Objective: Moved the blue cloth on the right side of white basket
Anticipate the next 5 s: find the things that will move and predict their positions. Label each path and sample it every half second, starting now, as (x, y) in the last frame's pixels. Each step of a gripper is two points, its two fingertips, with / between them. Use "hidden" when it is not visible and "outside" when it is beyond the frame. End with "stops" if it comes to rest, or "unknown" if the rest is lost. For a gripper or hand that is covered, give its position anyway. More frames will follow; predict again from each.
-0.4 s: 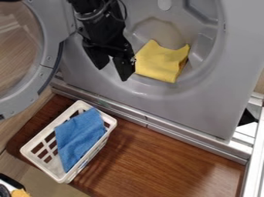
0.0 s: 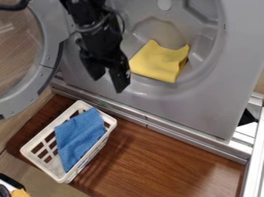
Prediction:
blue cloth: (78, 137) (78, 137) (78, 137) (78, 138) (78, 142) (80, 142) (81, 123) (116, 125) (142, 136) (154, 158) (156, 173)
black robot gripper: (96, 80)/(119, 92) (84, 96)/(105, 109) (71, 112)/(91, 127) (63, 127)/(79, 141) (70, 137)/(77, 143) (70, 137)/(77, 142) (68, 116)/(73, 120) (101, 118)/(107, 122) (127, 130)/(133, 133) (141, 154)/(147, 157) (145, 161)/(155, 168)

